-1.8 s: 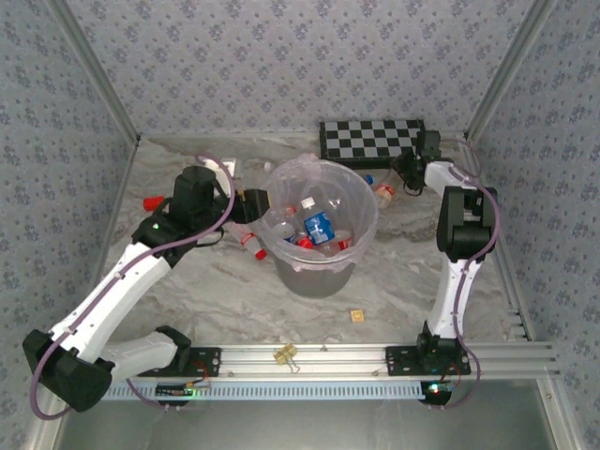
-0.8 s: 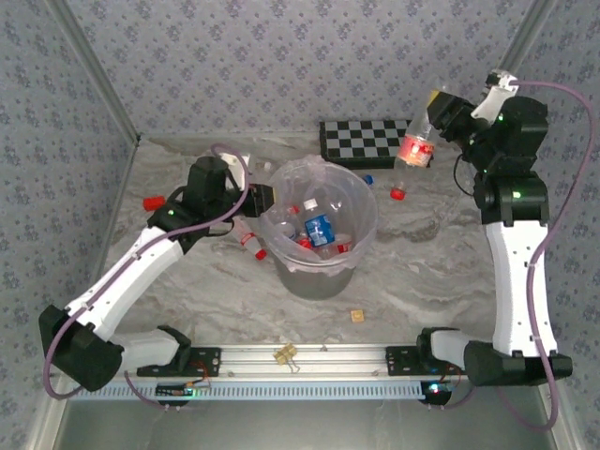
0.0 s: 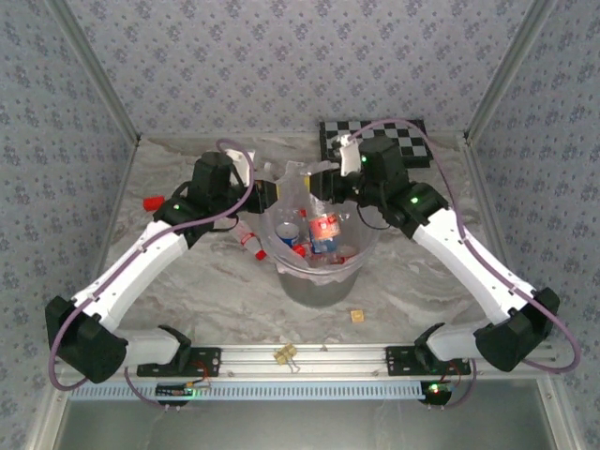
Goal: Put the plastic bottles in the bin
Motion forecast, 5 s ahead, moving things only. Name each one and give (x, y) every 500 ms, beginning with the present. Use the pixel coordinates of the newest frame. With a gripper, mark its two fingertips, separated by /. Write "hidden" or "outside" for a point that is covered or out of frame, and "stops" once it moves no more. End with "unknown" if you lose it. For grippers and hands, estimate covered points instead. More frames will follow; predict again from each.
clear cola bottle with red and orange label: (322, 218) (315, 231) (315, 232) (311, 232) (305, 232) stops
Pepsi bottle with blue cap: hidden hidden hidden hidden (360, 187) hidden hidden hidden hidden (435, 194) (442, 183)
robot's left gripper: (274, 190)/(277, 190) (277, 190)/(280, 190) (280, 188)/(282, 188) (279, 188)/(281, 188) (262, 195)/(264, 195) (259, 195)/(261, 195) (261, 193)/(263, 193) stops
robot's right gripper: (309, 180)/(319, 178) (303, 198)/(312, 197) (304, 192)/(330, 189) (309, 207)/(323, 203) (311, 183)/(333, 177) (388, 158)/(418, 174) (371, 171)/(390, 196) (347, 176)/(363, 198) (361, 181)/(370, 196) (430, 172)/(438, 188) (442, 167)/(456, 177)

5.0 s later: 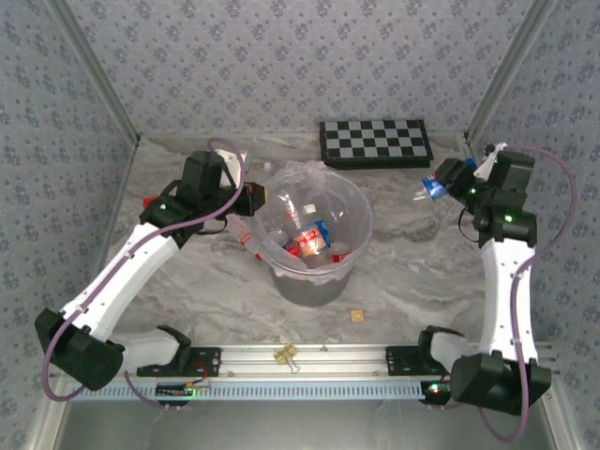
Pepsi bottle with blue cap: (442, 183) (344, 171) (338, 220) (340, 234) (340, 240) stops
robot's left gripper: (263, 193)/(265, 193) (267, 195)/(268, 196) (269, 195)/(269, 195) (272, 192)/(272, 192) (275, 190)/(275, 190) (254, 179)/(281, 186) (206, 205)/(236, 198) (232, 240)/(258, 223) (236, 244)/(252, 231) (211, 220)/(221, 214) (213, 251)/(239, 234)
robot's right gripper: (443, 168)/(457, 178) (338, 160)/(351, 150) (319, 209)/(339, 192) (327, 207)/(346, 193) (324, 213)/(337, 206) (333, 192)/(358, 183) (338, 188)/(370, 177) (360, 197)/(394, 189) (361, 198)/(395, 192) (354, 195)/(387, 192) (348, 181)/(381, 177)

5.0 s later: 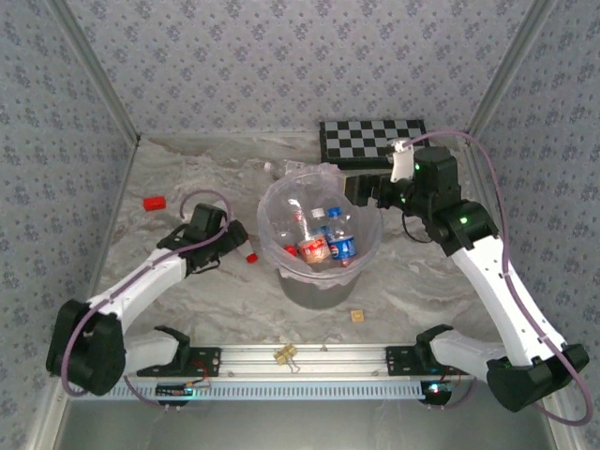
red-capped bottle with red and white label: (239, 239) (239, 239) (236, 238) (214, 189) (228, 193) (242, 188) (277, 159) (306, 182) (306, 228) (300, 239) (298, 248)
robot's left gripper: (212, 250)/(239, 233) (231, 252)/(252, 237) (234, 245)/(244, 240) (220, 211)/(229, 210) (233, 214)/(241, 216) (238, 215)/(245, 218) (229, 204)/(254, 211) (254, 200)/(269, 201) (258, 201)/(270, 200) stops
robot's right gripper: (348, 181)/(380, 177) (356, 190)/(389, 188) (354, 190)/(387, 189) (308, 151)/(338, 140) (222, 152)/(247, 140) (224, 166)/(239, 159) (292, 113)/(305, 106) (304, 160)/(315, 151) (302, 215)/(311, 207) (293, 238)/(300, 225) (305, 207)/(320, 184)

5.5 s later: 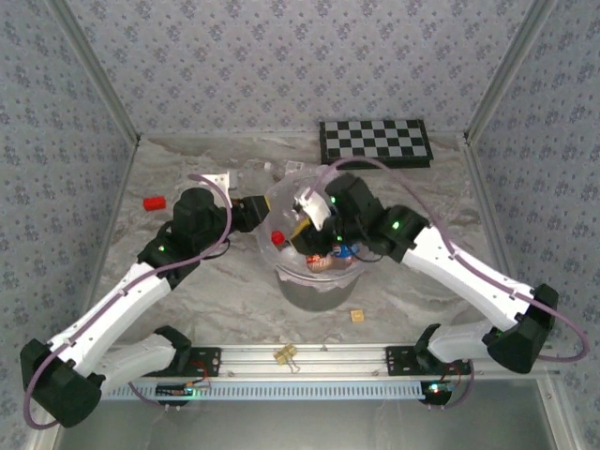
clear water bottle with white cap: hidden hidden hidden hidden hidden hidden hidden (241, 189) (254, 187) (258, 177) (329, 129)
robot's left gripper: (256, 200)/(267, 199) (254, 201)/(266, 200) (234, 194)/(255, 192) (236, 206)/(261, 194) (259, 220)/(279, 209) (262, 222)/(275, 215) (233, 196)/(247, 190) (229, 208)/(244, 214) (244, 210)/(259, 219) (237, 205)/(262, 219) (236, 198)/(264, 206)
robot's right gripper: (292, 241)/(297, 234) (298, 228)/(309, 216) (338, 186)/(358, 176) (385, 184)/(415, 188) (387, 194)/(419, 199) (385, 201)/(418, 206) (376, 172)/(406, 175) (274, 159)/(298, 146) (241, 161)/(262, 149) (246, 152)/(260, 144) (349, 92)/(368, 85)

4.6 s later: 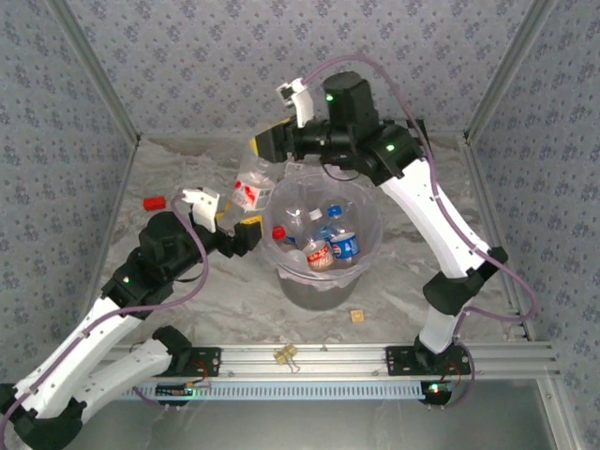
Pepsi bottle with blue cap: (342, 237) (342, 237) (342, 237) (344, 238) (352, 239) stops
red-capped bottle with red and white label: (298, 260) (298, 260) (298, 260) (302, 260) (324, 268) (325, 269) (326, 270) stops
clear water bottle with white cap: (259, 174) (347, 118) (327, 164) (311, 194) (304, 214) (302, 216) stops
robot's left gripper: (231, 203)/(260, 217) (242, 197)/(268, 204) (254, 198)/(269, 200) (258, 198)/(267, 199) (260, 197)/(267, 197) (258, 197)/(265, 198) (258, 198)/(264, 199) (259, 199)/(266, 199) (246, 186)/(267, 188) (212, 177)/(235, 174) (220, 186)/(240, 172)
robot's right gripper: (253, 142)/(267, 134) (358, 90)/(378, 82) (323, 137)/(340, 126) (300, 168)/(316, 157) (292, 194)/(306, 184) (290, 188)/(315, 172) (301, 184)/(312, 177) (298, 211)/(309, 205) (329, 172)/(348, 164) (383, 176)/(404, 178) (399, 201)/(418, 208)

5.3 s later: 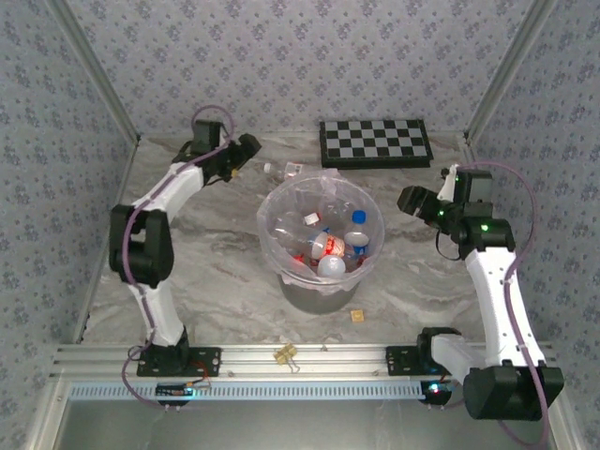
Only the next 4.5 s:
clear water bottle with white cap: (300, 172) (300, 172) (298, 176) (280, 160) (256, 137) (249, 152) (278, 174) (307, 196) (328, 219) (327, 223)
robot's left gripper: (239, 168)/(257, 149) (274, 183)/(289, 162) (278, 179)/(288, 165) (267, 161)/(276, 149) (225, 129)/(234, 118) (219, 130)/(227, 122) (295, 165)/(307, 163) (299, 177)/(327, 182) (248, 161)/(274, 162) (247, 174)/(271, 172)
robot's right gripper: (403, 198)/(427, 209) (402, 196)/(426, 207) (416, 194)/(440, 206) (415, 193)/(438, 204) (401, 166)/(423, 172) (320, 147)/(341, 131) (345, 158)/(365, 151) (335, 193)/(355, 182) (319, 218)/(334, 207) (340, 200)/(365, 190)

